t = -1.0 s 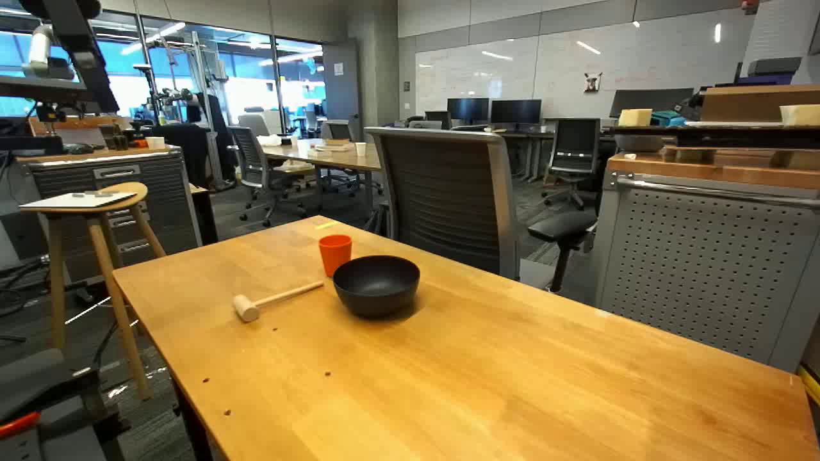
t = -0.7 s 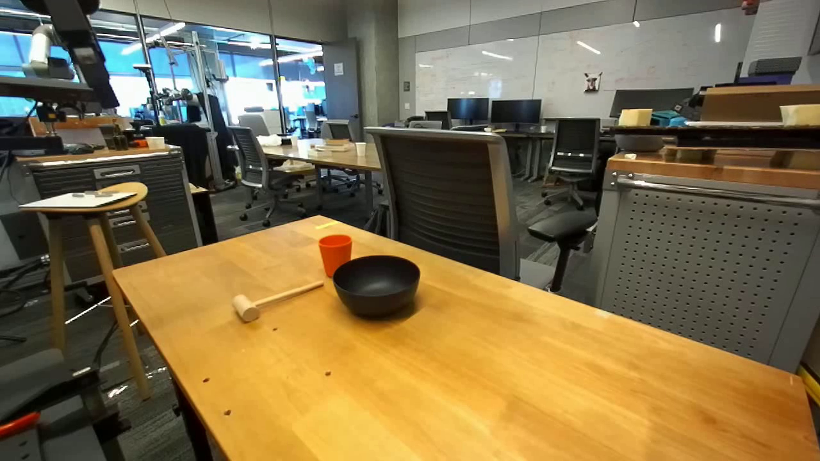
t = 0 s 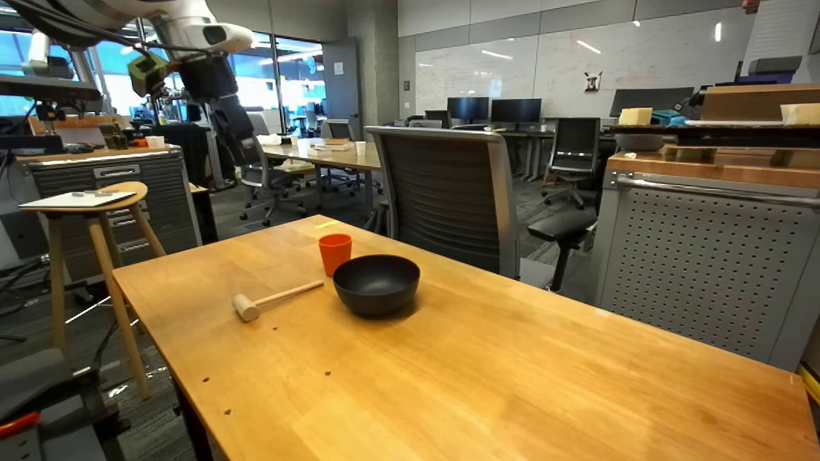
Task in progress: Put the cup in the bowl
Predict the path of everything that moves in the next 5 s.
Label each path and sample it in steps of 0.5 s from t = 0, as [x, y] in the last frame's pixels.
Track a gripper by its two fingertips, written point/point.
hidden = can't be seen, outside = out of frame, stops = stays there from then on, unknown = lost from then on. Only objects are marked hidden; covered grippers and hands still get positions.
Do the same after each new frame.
orange plastic cup: [336, 255] [336, 255] [336, 255] [336, 255] [335, 255] [331, 255] [342, 231] [345, 232] [357, 253] [373, 280] [372, 280]
gripper: [256, 163]/[244, 166] [315, 197]/[296, 196] [333, 231]/[314, 226] [343, 240]/[323, 233] [330, 247]/[317, 242] [325, 248]/[323, 248] [335, 229]/[334, 228] [345, 213]/[344, 213] [348, 253]/[347, 252] [367, 267]/[364, 266] [363, 241]/[351, 235]

